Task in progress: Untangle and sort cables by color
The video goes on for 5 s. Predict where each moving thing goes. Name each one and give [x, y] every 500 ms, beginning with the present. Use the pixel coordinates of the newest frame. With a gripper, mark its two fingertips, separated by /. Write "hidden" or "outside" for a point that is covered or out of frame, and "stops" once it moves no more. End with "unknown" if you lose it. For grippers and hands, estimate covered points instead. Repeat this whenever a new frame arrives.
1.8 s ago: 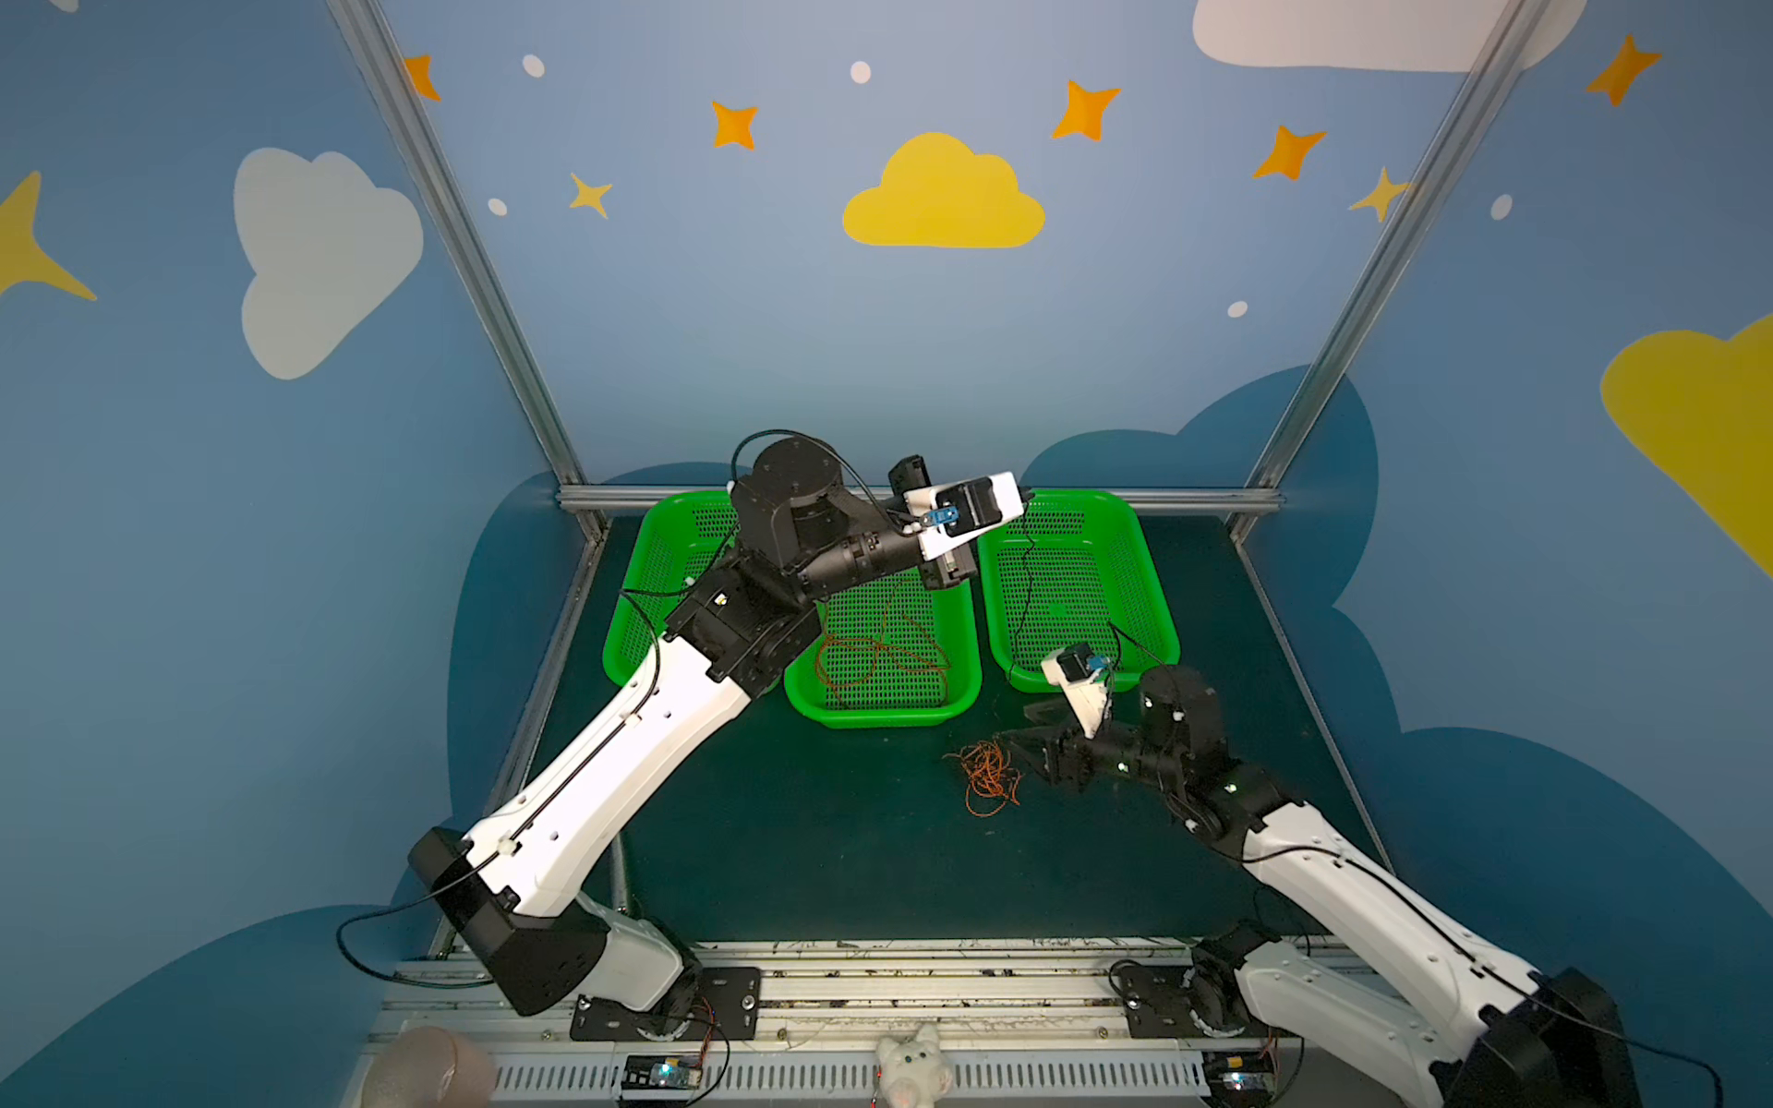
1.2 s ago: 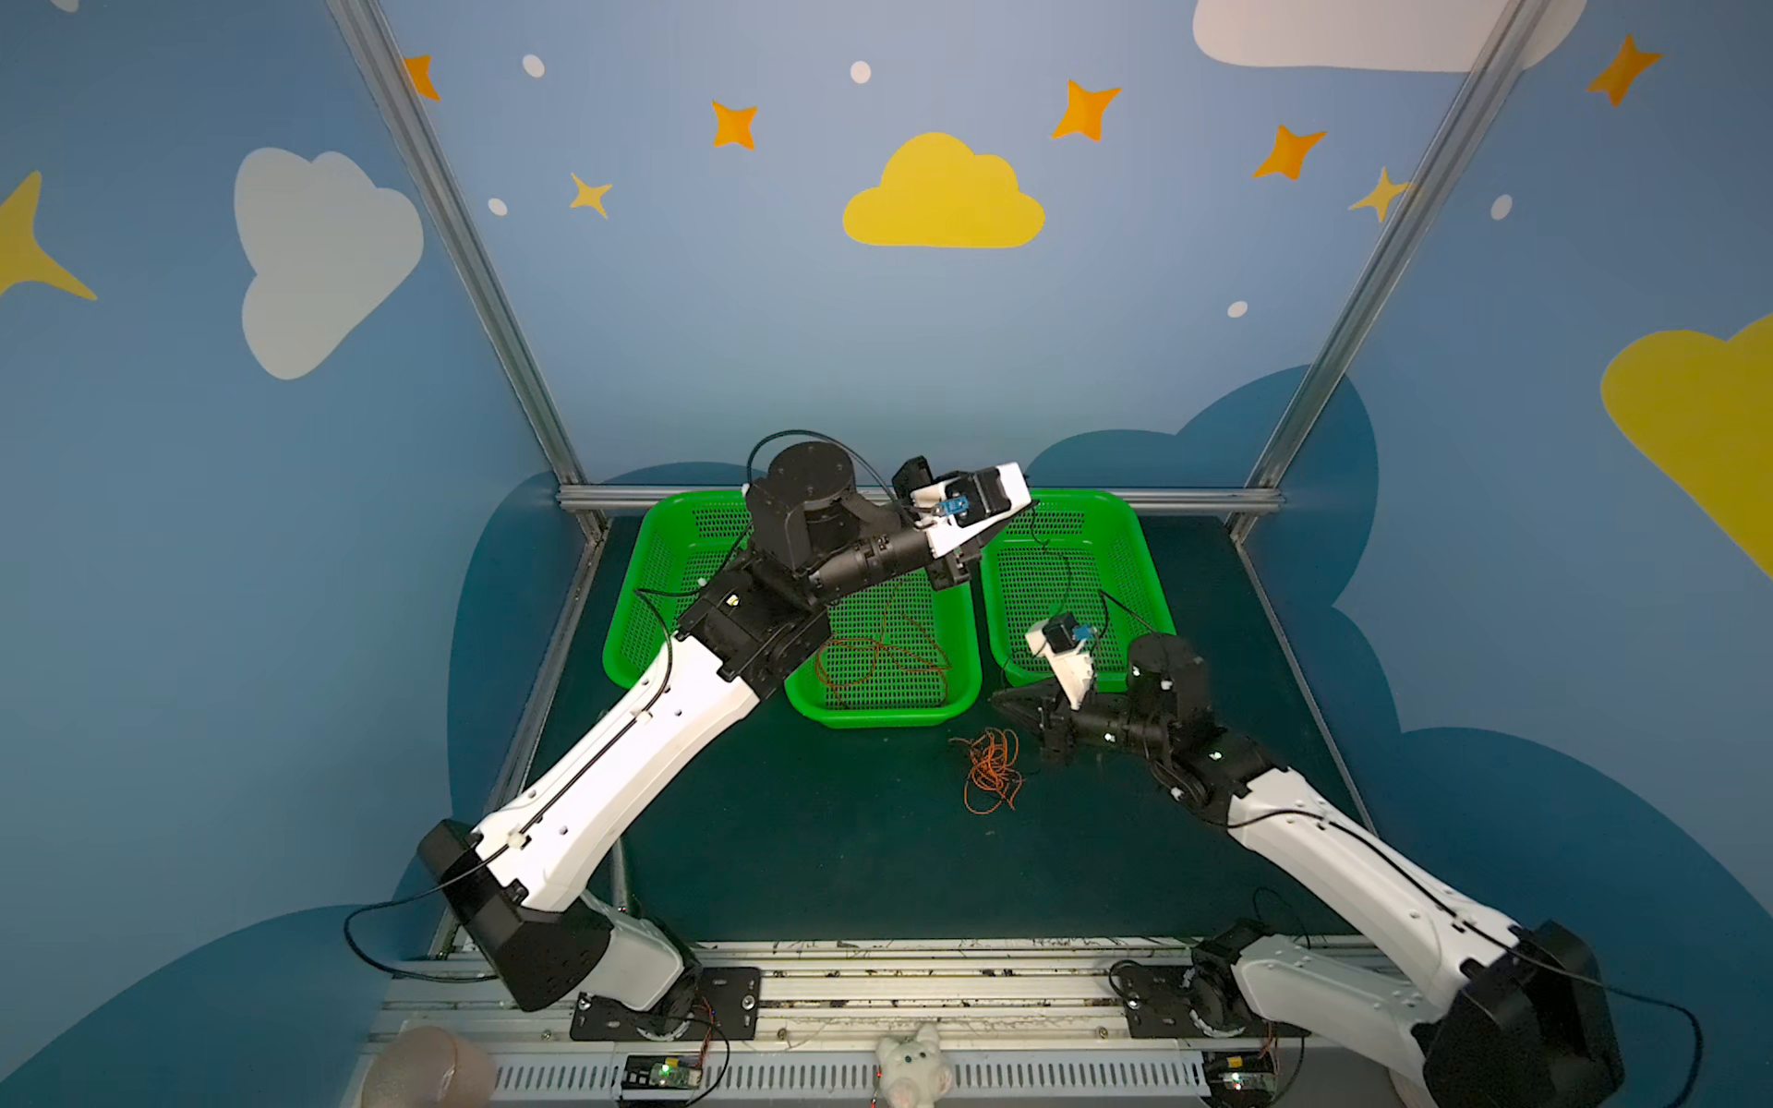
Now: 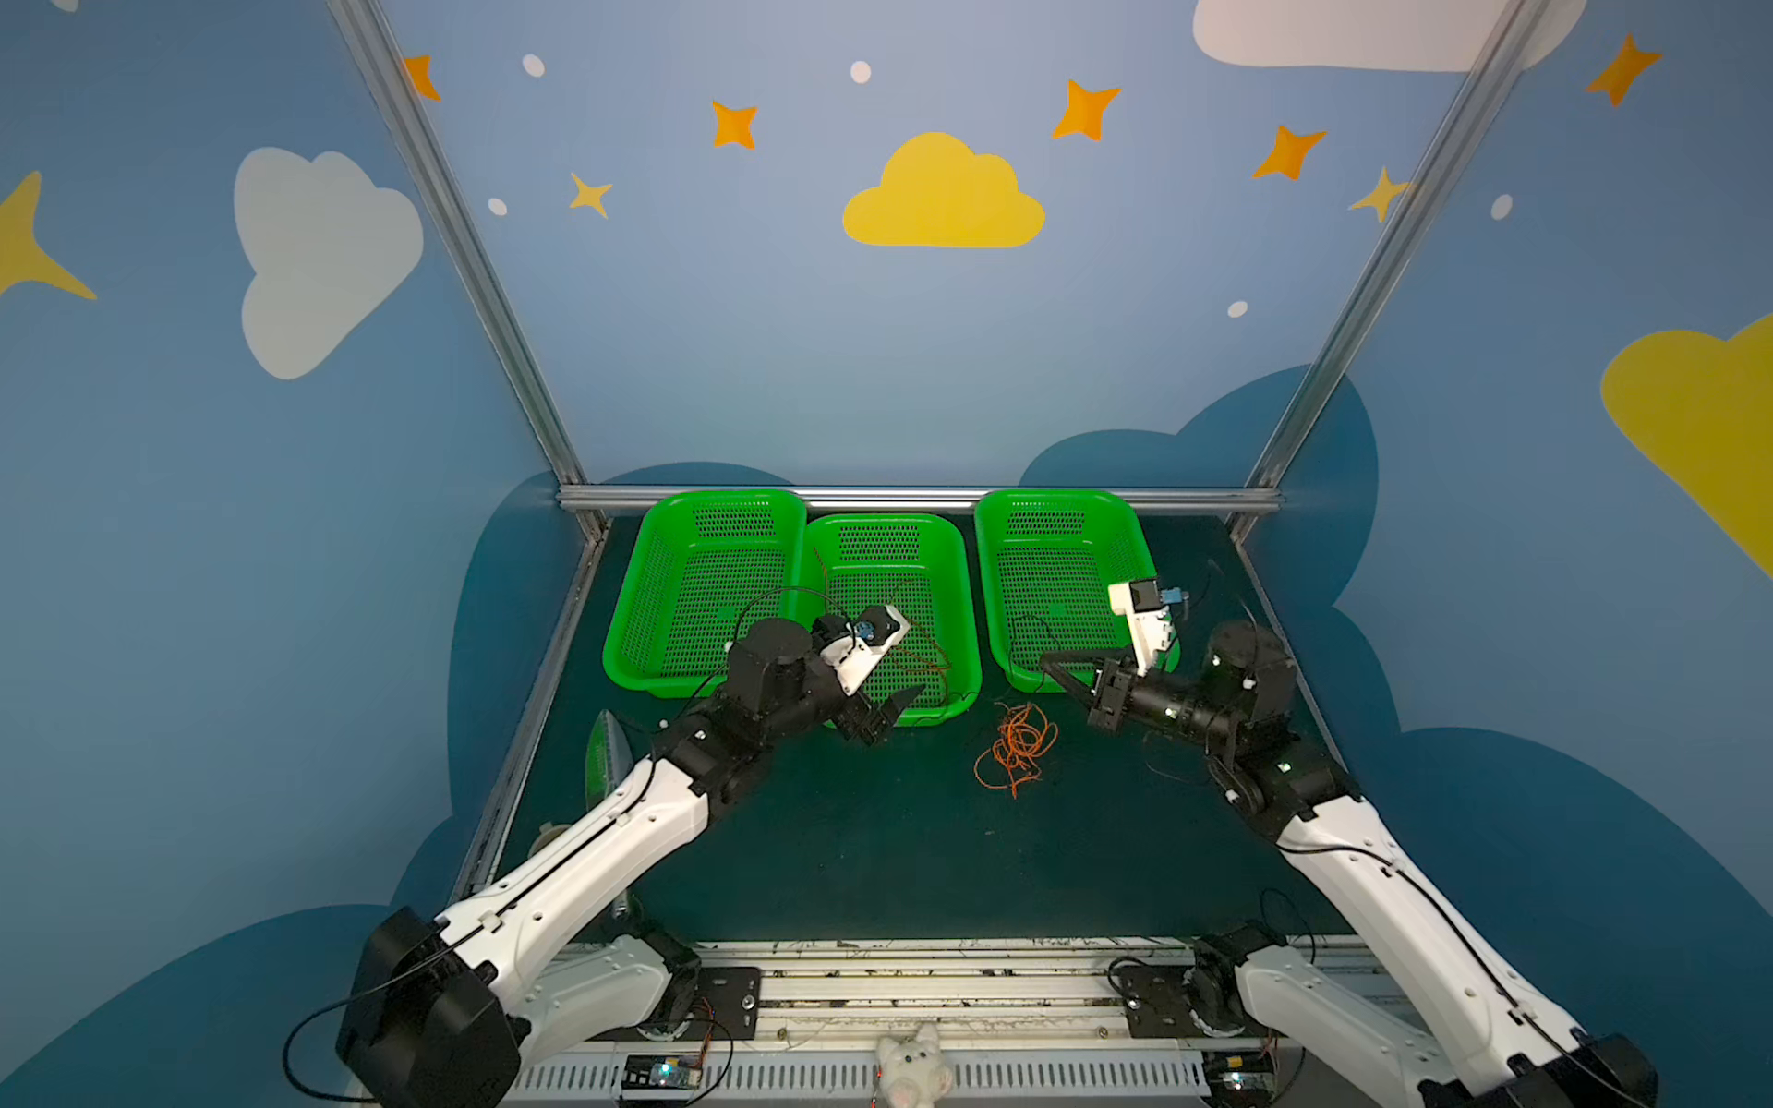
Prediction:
long orange cable: [1019, 745] [1027, 739] [1035, 741] [1042, 748] [1046, 752] [1034, 749] [1006, 755] [987, 763] [972, 771] stops
short orange cable: [1019, 748] [1027, 742] [1036, 744] [1044, 751] [1048, 755] [1034, 753] [1006, 760] [987, 766] [972, 774] stops
long black cable: [1036, 670] [1040, 682] [1046, 695] [1053, 708] [1058, 716] [1055, 706] [1057, 679] [1072, 639] [1097, 570] [1084, 545] [1065, 555]
short black cable: [1019, 759] [1027, 753] [1035, 755] [1042, 762] [1046, 766] [1034, 764] [1006, 773] [987, 782] [977, 791] stops
left gripper: [892, 681]/[922, 690] [947, 703]/[968, 715] [987, 717]/[1002, 733] [1017, 725]/[1028, 745] [1036, 733]/[1044, 753] [1014, 745]/[1020, 758] [977, 765]/[982, 773] [952, 776]/[958, 784] [939, 785]/[944, 793] stops
right gripper: [1039, 656]/[1042, 665] [1047, 655]/[1050, 663] [1053, 659]/[1055, 669] [1058, 669]/[1058, 681] [1062, 676]/[1062, 689] [1070, 663]/[1070, 673] [1096, 611]/[1095, 620] [1131, 557]/[1129, 565] [1172, 486]/[1167, 494] [1152, 476]/[1149, 487] [1121, 501]/[1117, 513]

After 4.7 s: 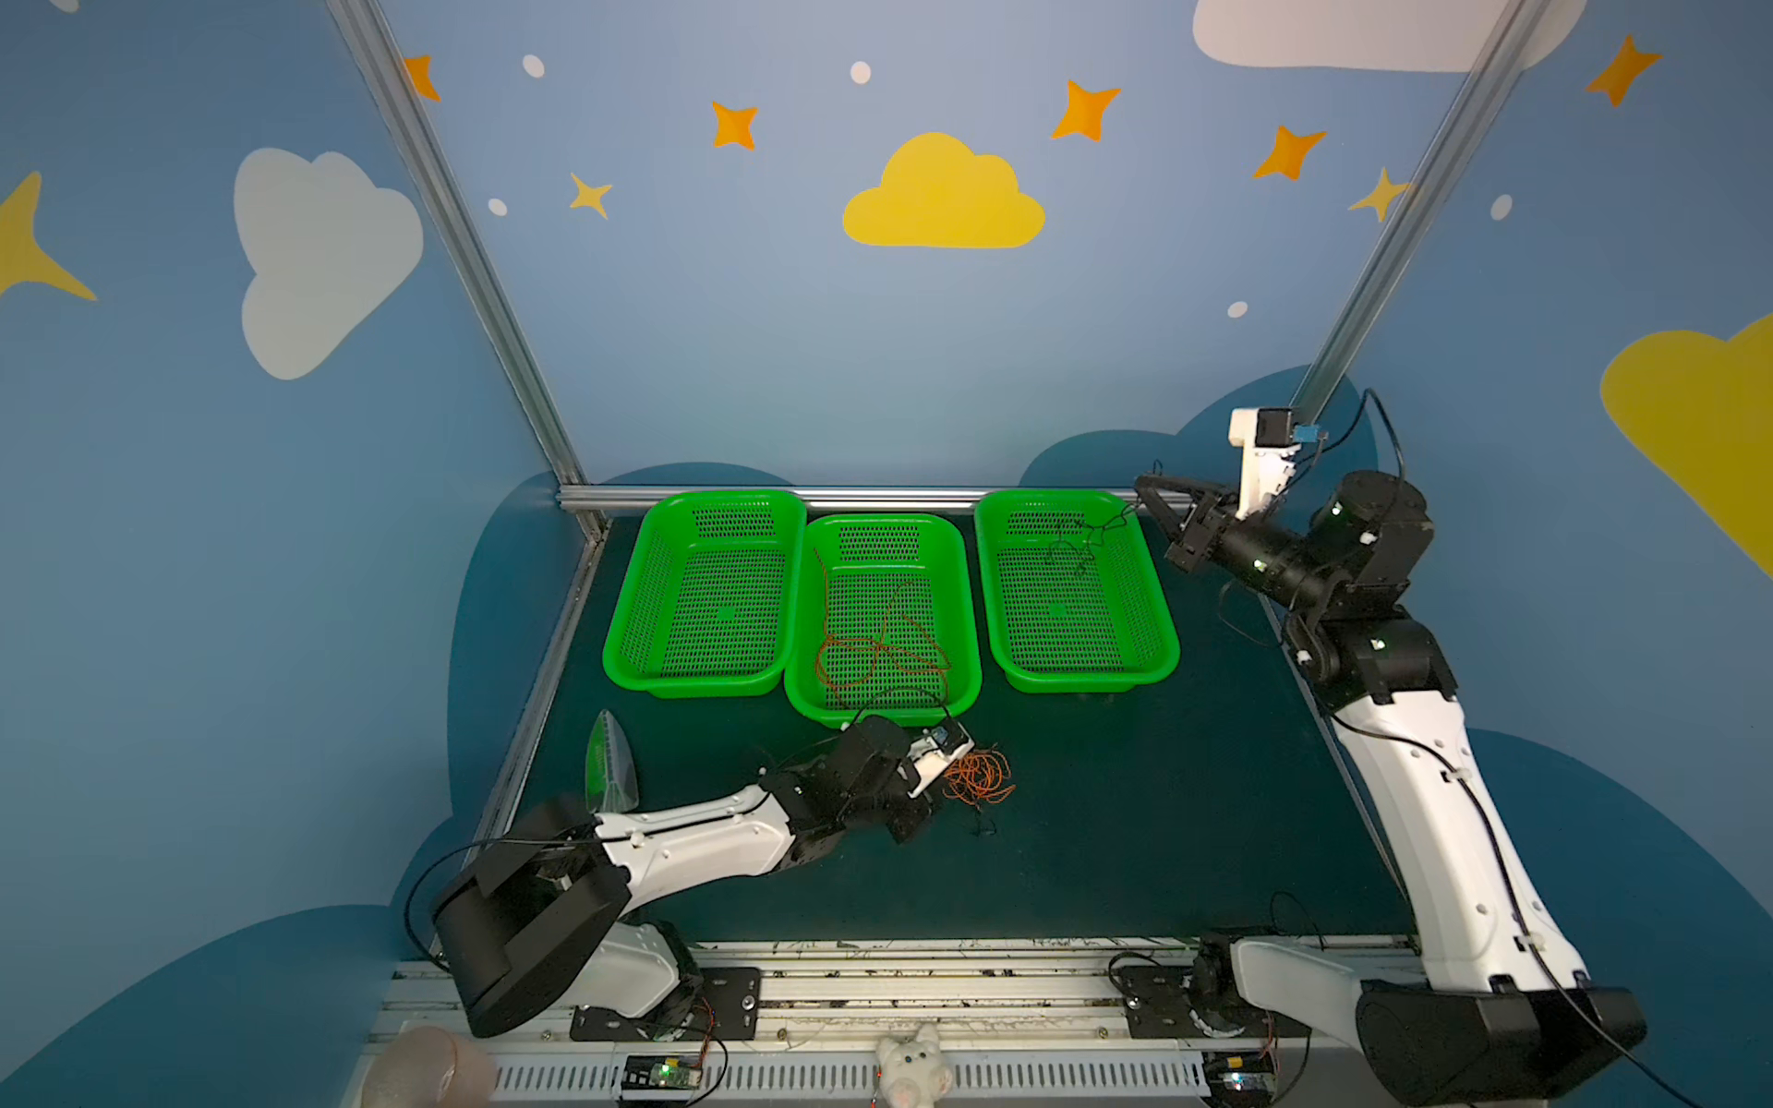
long orange cable: [975, 778] [967, 784] [959, 790] [966, 776] [978, 757] [994, 765] [994, 755] [989, 740] [986, 729] [987, 721] [988, 711]
short orange cable: [975, 781] [967, 787] [959, 793] [966, 778] [978, 762] [994, 770] [994, 761] [989, 746] [986, 734] [987, 726] [988, 717]
long black cable: [1075, 540] [1059, 566] [1043, 591] [1032, 601] stops
short black cable: [978, 798] [970, 801] [962, 805] [967, 796] [978, 777] [992, 784] [993, 774] [990, 758] [989, 745] [990, 737] [991, 728]
left gripper: [945, 789]/[950, 798] [941, 783]/[949, 795] [938, 776]/[948, 793] [949, 758]/[956, 784] [977, 725]/[981, 737] [988, 713]/[991, 721] [988, 703]/[991, 711] [987, 691]/[990, 699] [986, 682]/[989, 691] [986, 676]/[989, 685] [986, 667]/[989, 675]
right gripper: [1139, 479]/[1136, 490] [1109, 516]/[1105, 528] [1079, 553]/[1073, 566] [1077, 574]/[1076, 588] [1032, 685]/[1021, 703] [1019, 716]/[1010, 736] [1025, 717]/[1018, 739] [1032, 717]/[1026, 741] [1039, 718]/[1031, 745] stops

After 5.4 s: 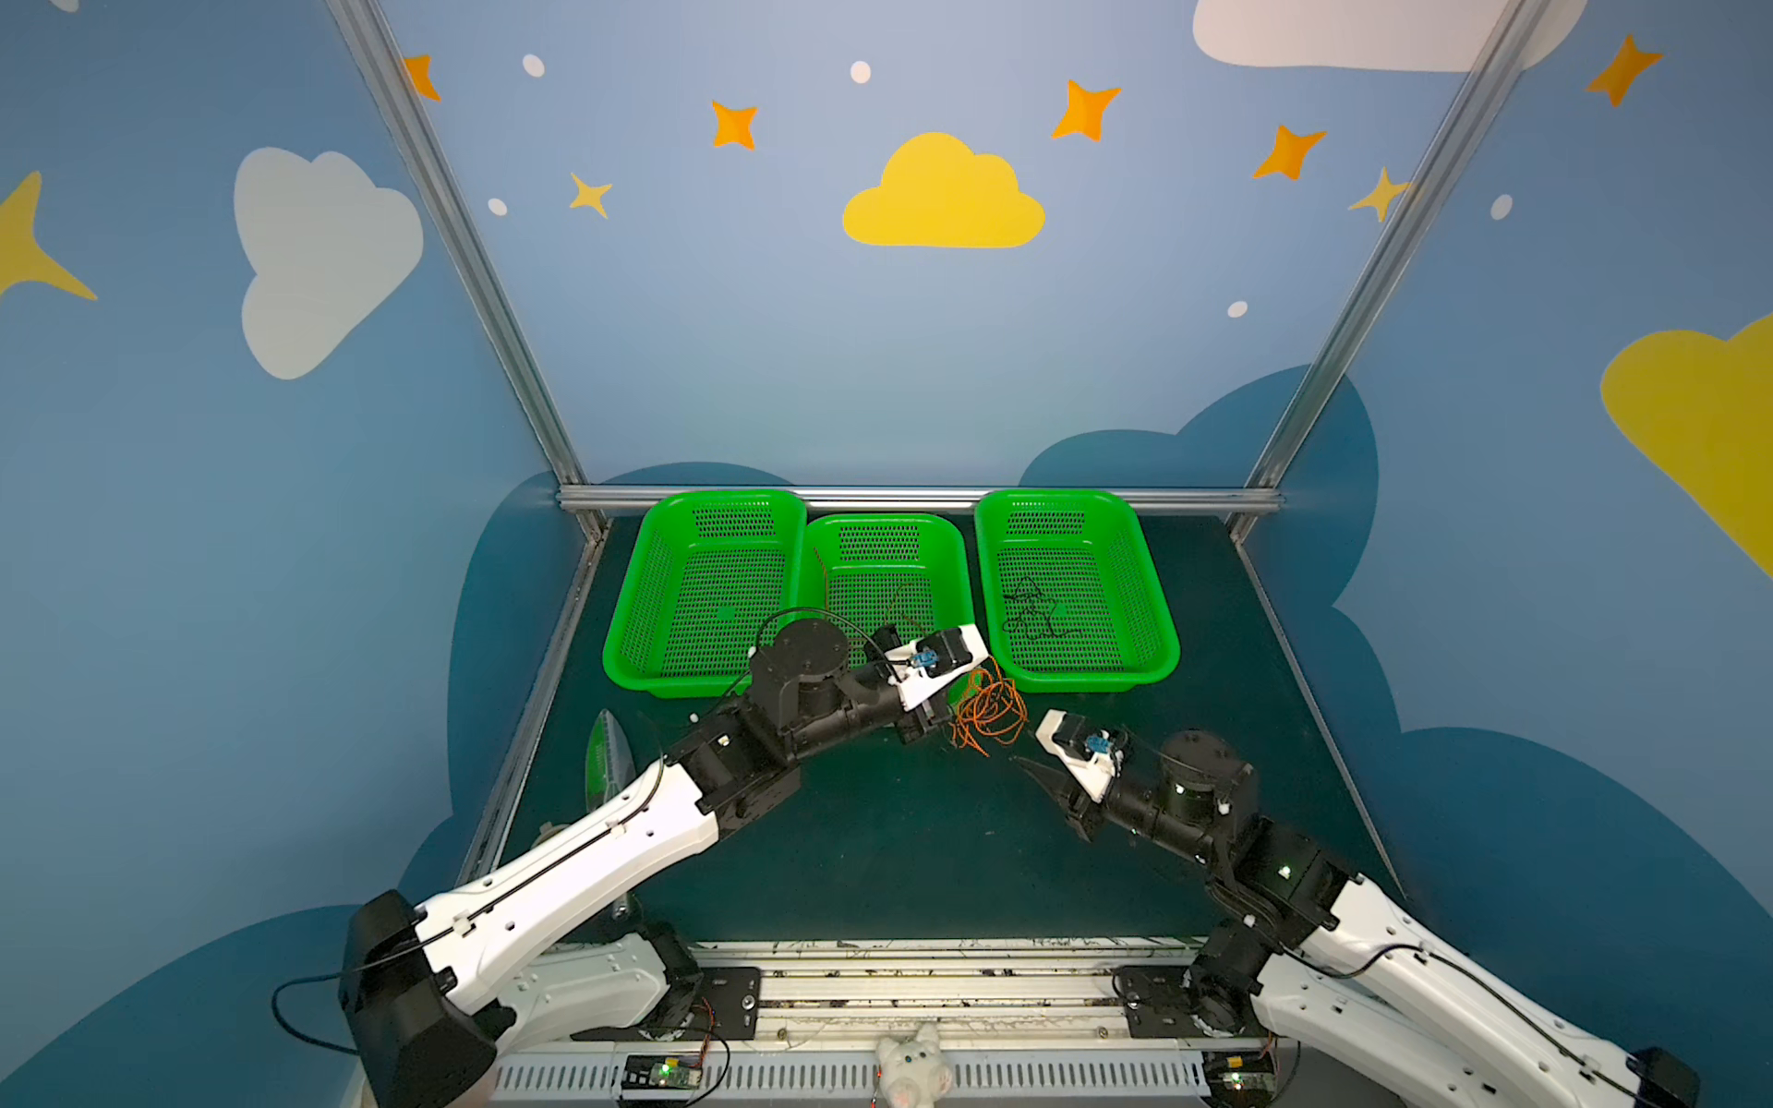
long orange cable: [986, 709] [993, 709] [1001, 709] [1003, 710] [1003, 712] [1003, 715] [1003, 715] [1001, 715] [998, 697] [980, 670] [928, 668]
short orange cable: [986, 715] [993, 715] [1001, 715] [1003, 715] [1003, 718] [1003, 720] [1003, 720] [1001, 720] [1006, 708] [1021, 706] [1025, 745]
short black cable: [989, 726] [993, 726] [1001, 726] [1003, 726] [1003, 729] [1003, 731] [1003, 731] [1002, 731] [1009, 720] [1023, 718] [1025, 753]
left gripper: [986, 665]/[989, 673] [990, 668]/[992, 676] [992, 668]/[995, 676] [995, 668]/[998, 676] [999, 669]/[1002, 677] [1003, 670]/[1006, 679] [1003, 670]/[1006, 679] [1003, 670]/[1006, 679] [974, 643]/[978, 650] [891, 585]/[897, 591] [792, 546]/[798, 551]
right gripper: [1031, 737]/[1011, 765] [1036, 717]/[1028, 739] [1048, 718]/[1040, 736] [1050, 722]/[1044, 735] [1048, 729]/[1041, 742] [1047, 737]/[1039, 748] [1036, 734]/[1031, 744] [1039, 727]/[1034, 738] [1062, 717]/[1057, 727] [1104, 726]/[1097, 736] [1141, 762]/[1130, 776]

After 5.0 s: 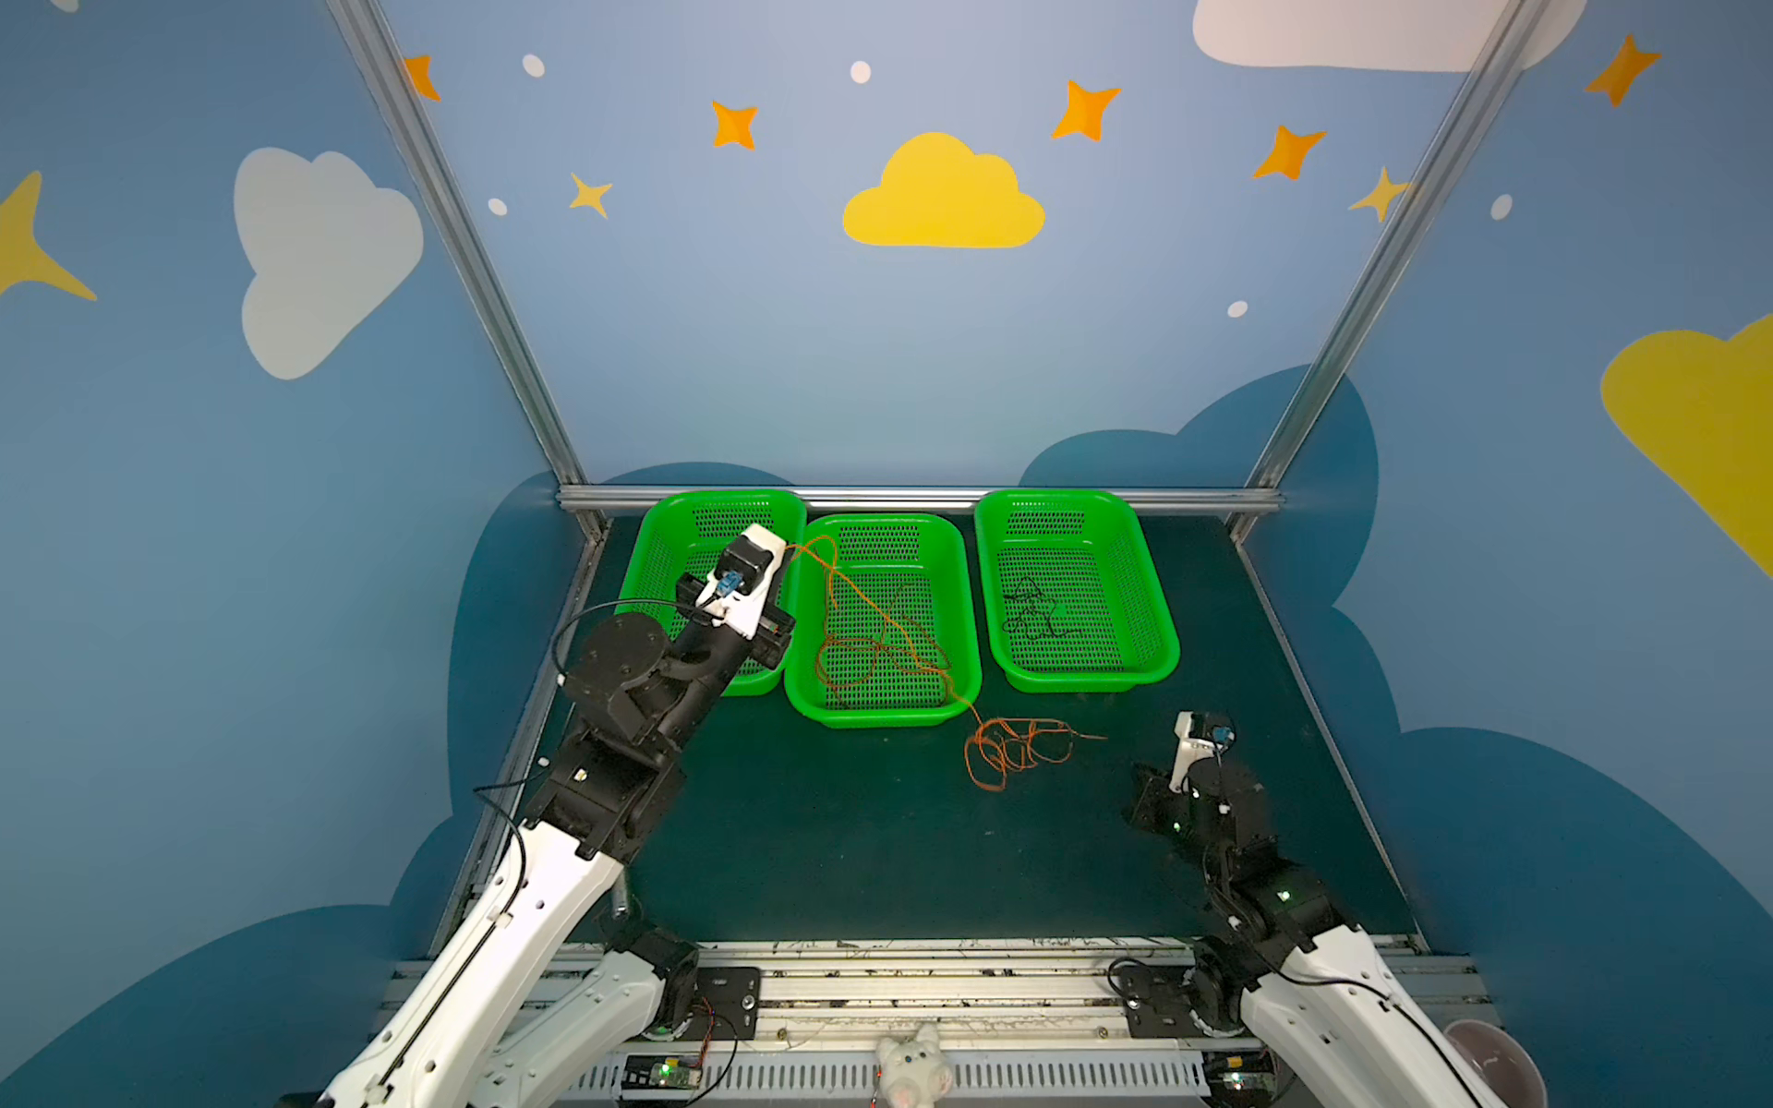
long orange cable: [928, 668] [890, 649] [857, 629] [832, 609] [850, 618] [884, 637] [904, 638] [917, 635] [925, 621] [939, 636] [967, 701]
short orange cable: [1025, 745] [1023, 750] [1033, 755] [1060, 760] [1065, 763] [1064, 765] [1060, 774] [1055, 776] [1052, 772] [1023, 764] [964, 756]
short black cable: [1025, 753] [1022, 759] [1029, 763] [1054, 766] [1061, 768] [1061, 770] [1059, 777] [1055, 778] [1053, 777] [1026, 774] [967, 770]
left gripper: [792, 546]/[798, 551] [714, 518]/[720, 524] [646, 485]/[652, 490] [593, 443]/[599, 449] [654, 451]/[658, 458] [756, 476]/[759, 485] [800, 486]/[803, 495] [837, 486]/[840, 495] [847, 484]/[850, 493] [866, 535]/[872, 545] [925, 634]/[939, 648]
right gripper: [1141, 762]/[1130, 776] [1145, 767]/[1132, 791] [1156, 769]/[1140, 800] [1177, 768]/[1159, 798] [1167, 754]/[1153, 787] [1144, 737]/[1139, 773] [1081, 708]/[1074, 751] [1002, 711]/[981, 732] [954, 695]/[945, 705] [959, 643]/[954, 652] [981, 596]/[978, 607]

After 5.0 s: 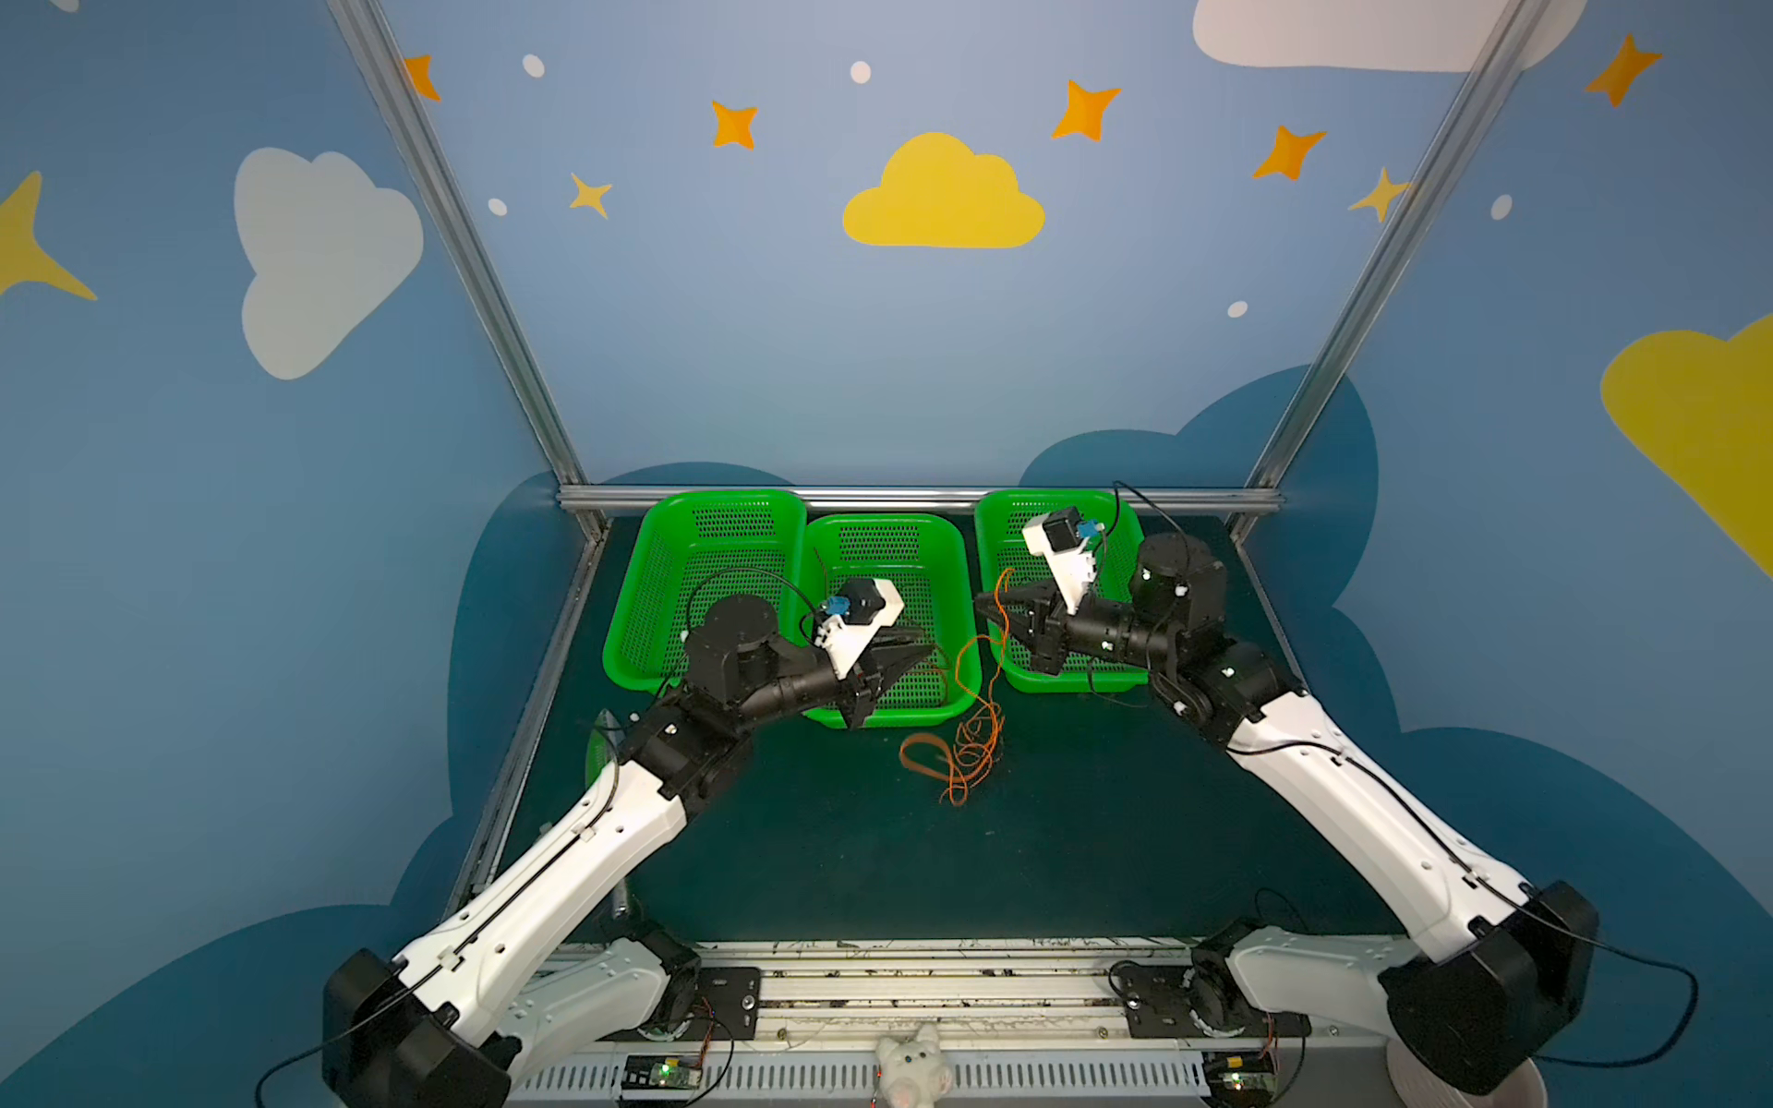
long orange cable: [967, 701] [1011, 681] [1010, 672] [1020, 653] [1036, 629] [1042, 619] [1033, 586] [1013, 537] [853, 509] [735, 562] [731, 604]
short orange cable: [964, 756] [1006, 731] [996, 727] [989, 723] [983, 719] [991, 710] [995, 720] [990, 742] [996, 749] [1002, 739] [1005, 729]
short black cable: [967, 770] [1006, 753] [998, 750] [991, 749] [985, 749] [989, 746] [987, 771] [980, 814] [978, 828] stops
left gripper: [925, 634]/[939, 648] [994, 701]/[989, 729] [1008, 667]/[1007, 685] [1021, 636]/[1023, 646] [1020, 621]/[1023, 630] [1025, 616]/[1028, 624] [1013, 575]/[1016, 583] [987, 508]/[990, 516] [831, 476]/[837, 483] [724, 533]/[737, 536] [725, 571]/[745, 570]
right gripper: [981, 596]/[978, 607] [975, 587]/[972, 596] [1003, 580]/[999, 606] [1040, 584]/[1033, 628] [1057, 653]/[1038, 686] [1041, 693]/[1028, 713] [1030, 719]/[1022, 734] [1024, 744]/[1018, 758] [1030, 752]/[1025, 763] [1036, 742]/[1031, 753] [1041, 731]/[1036, 743]

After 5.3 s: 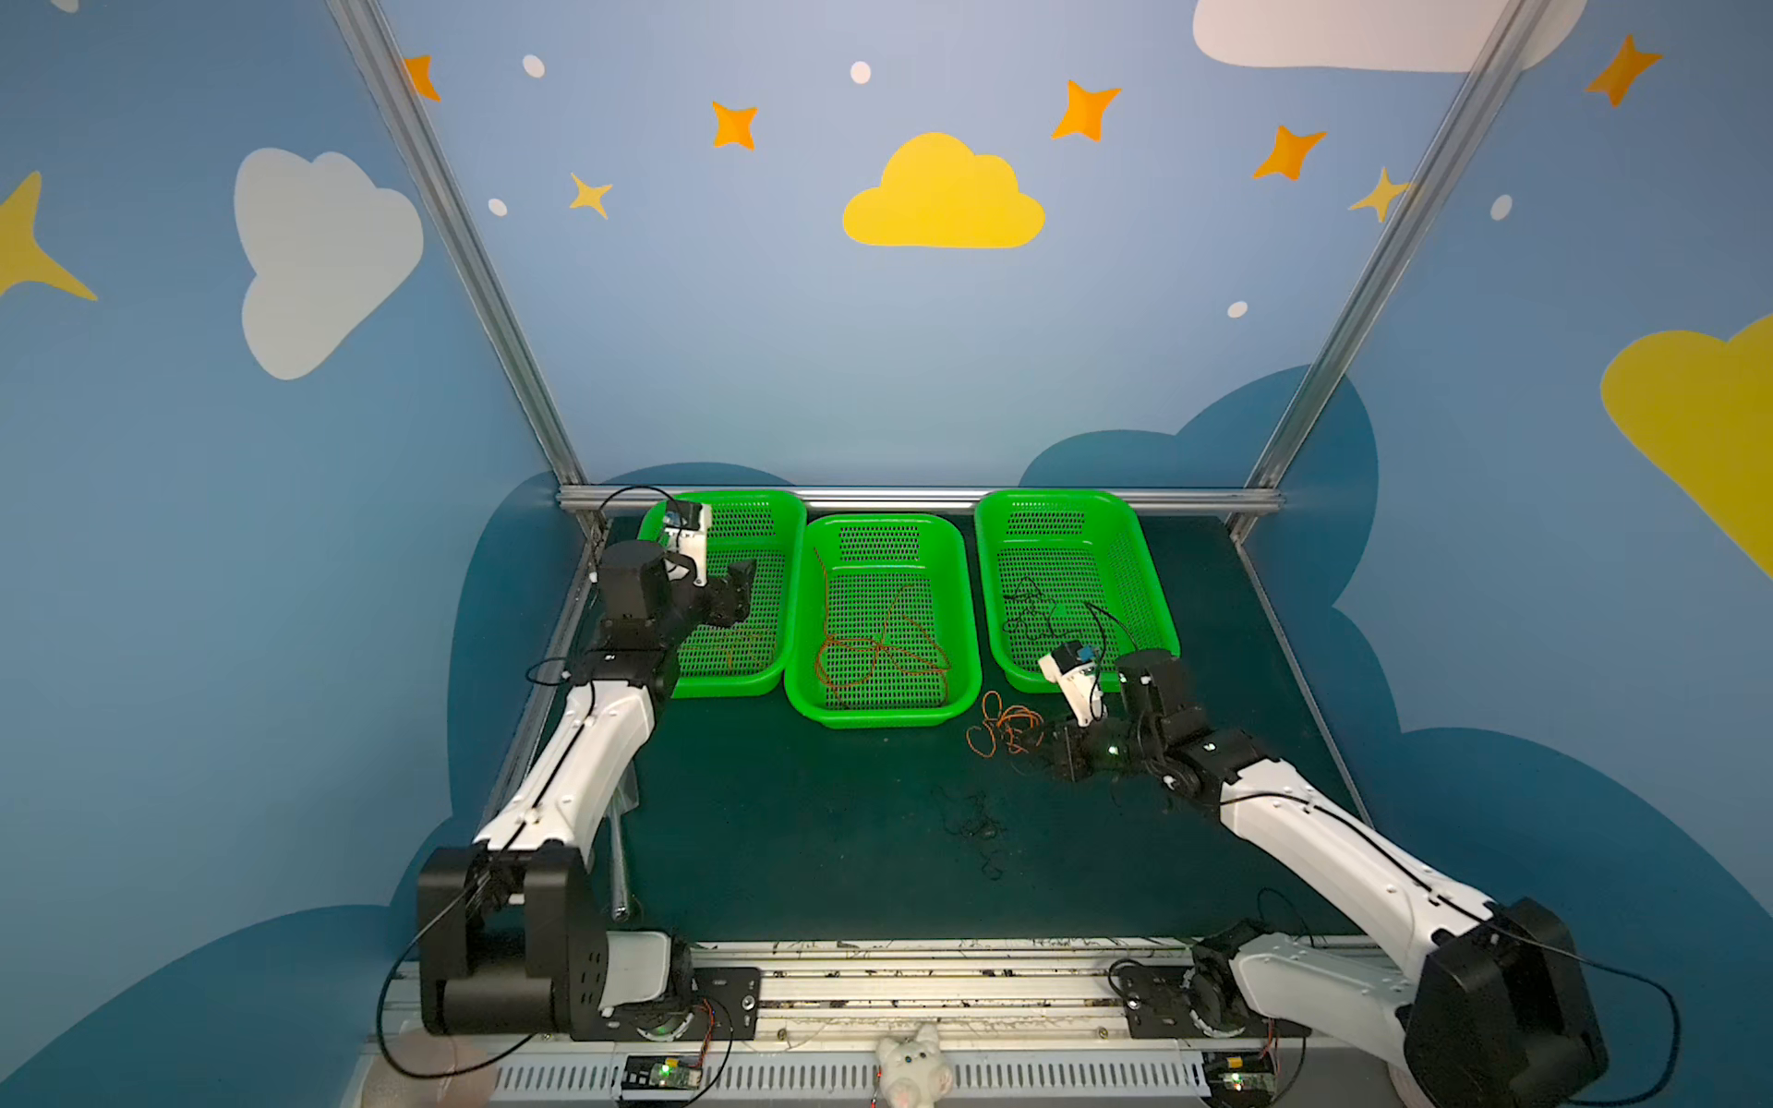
short orange cable: [1008, 726] [1001, 725] [994, 724] [986, 723] [982, 719] [954, 719] [980, 727] [993, 719] [998, 720] [1007, 720] [1017, 720]
left gripper: [734, 565]/[756, 562] [815, 606]/[830, 607] [895, 646]/[904, 651] [975, 687]/[978, 695] [955, 663]/[958, 671] [966, 654]/[969, 663] [982, 644]/[985, 652] [1001, 636]/[1003, 644] [1008, 633]/[1011, 642] [1015, 631]/[1018, 639] [1022, 629]/[1025, 637]
right gripper: [1047, 729]/[1042, 740] [1036, 727]/[1031, 738] [1025, 725]/[1019, 736] [1014, 723]/[1008, 734] [1010, 730]/[1004, 741] [1010, 750]/[1003, 763] [1014, 758]/[1006, 774] [1014, 753]/[1005, 776] [1021, 740]/[1011, 766] [1026, 740]/[1018, 764] [1031, 740]/[1025, 762]

